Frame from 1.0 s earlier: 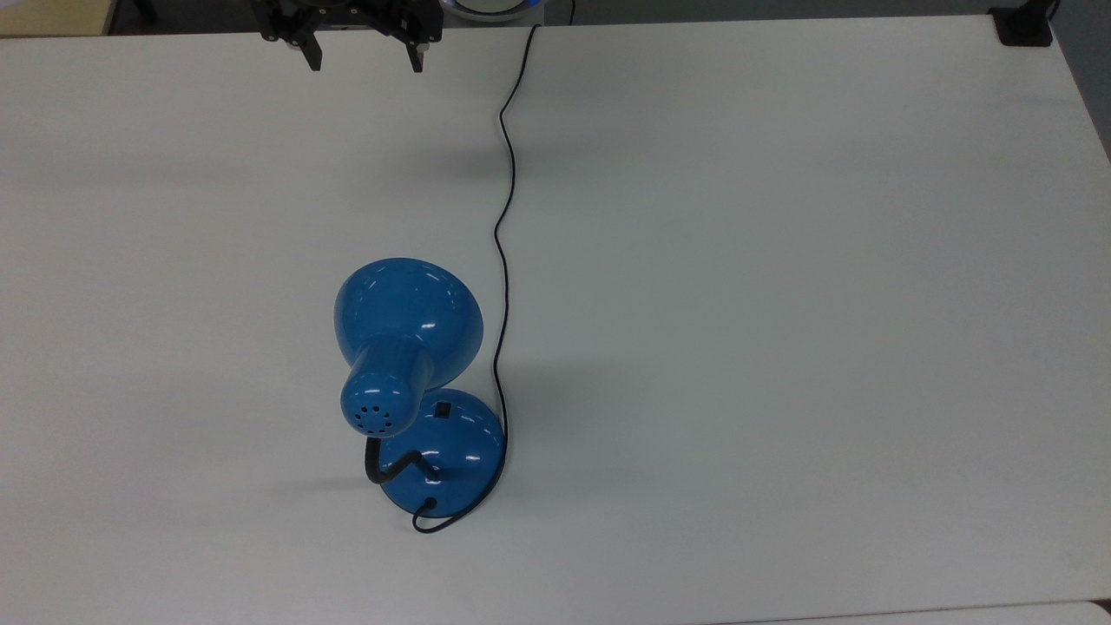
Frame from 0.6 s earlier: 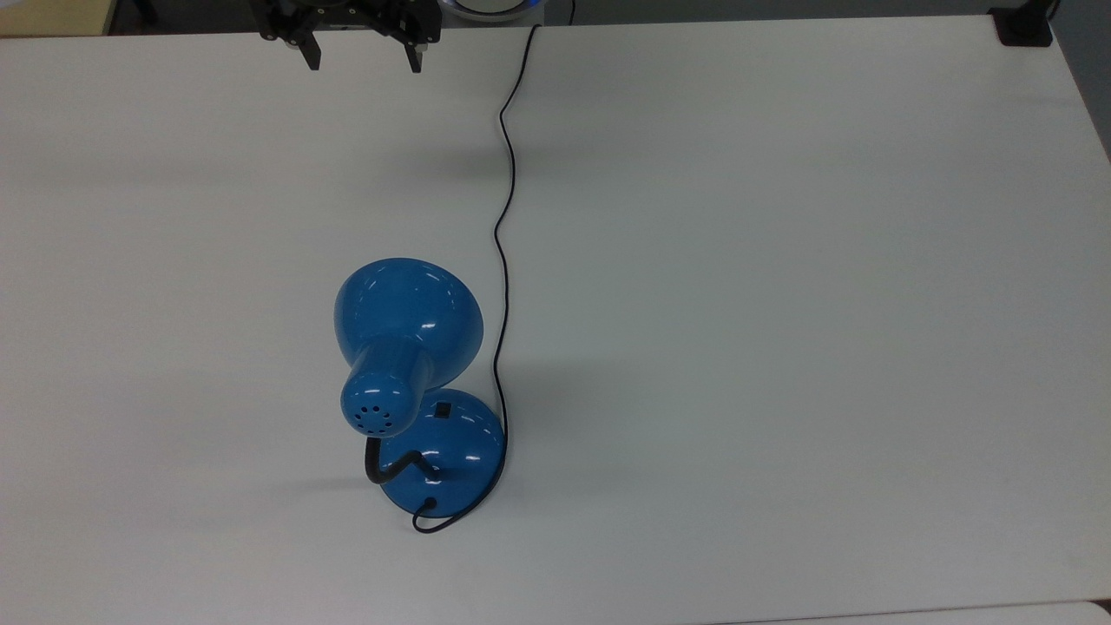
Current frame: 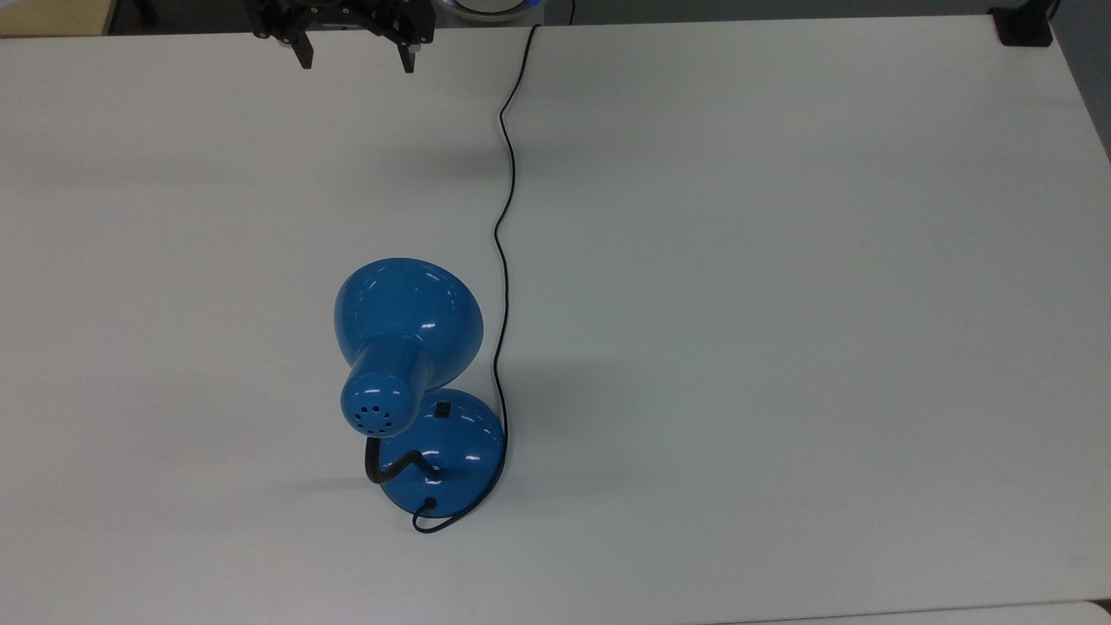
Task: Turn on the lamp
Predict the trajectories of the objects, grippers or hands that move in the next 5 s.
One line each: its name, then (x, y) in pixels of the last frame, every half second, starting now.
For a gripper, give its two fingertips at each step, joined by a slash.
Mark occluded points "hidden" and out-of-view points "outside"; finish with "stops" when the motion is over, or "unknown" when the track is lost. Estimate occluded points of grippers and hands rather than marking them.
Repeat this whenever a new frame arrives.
gripper: (314, 64)/(406, 66) (335, 109)/(382, 110) (383, 222)/(389, 221) (447, 346)/(451, 346) (460, 402)/(463, 402) (461, 412)/(464, 412) (460, 414)/(462, 414) (460, 419)/(462, 419) (448, 424)/(450, 424) stops

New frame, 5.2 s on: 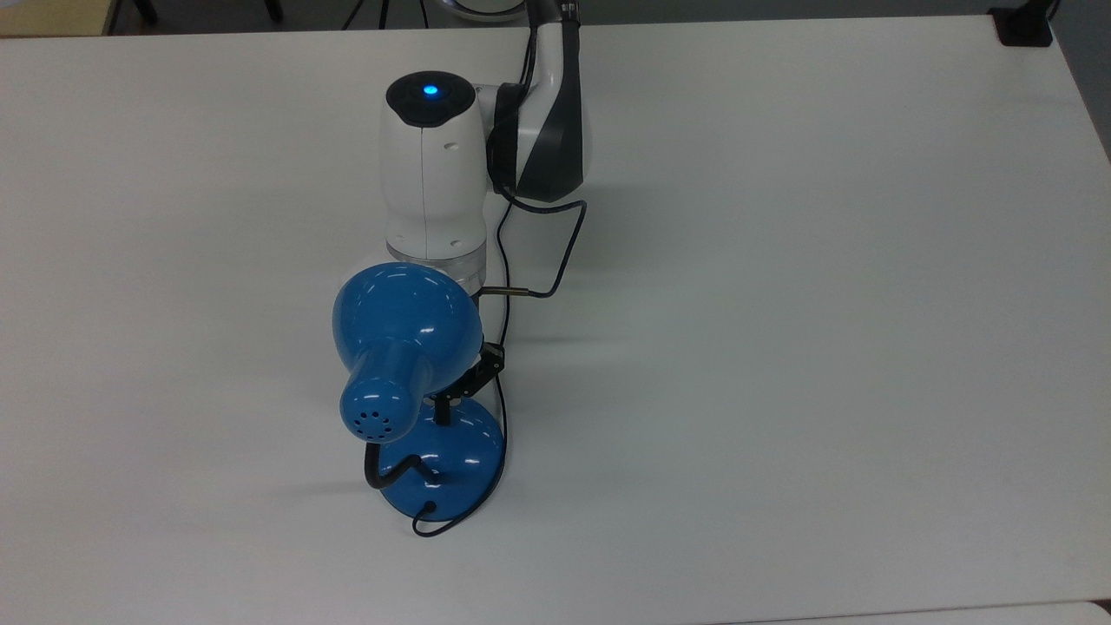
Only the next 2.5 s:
gripper: (448, 420)/(449, 420) (450, 422)/(450, 422) (449, 422)/(450, 422) (450, 315)/(453, 315) (382, 104)/(429, 103) (332, 78)/(423, 79)

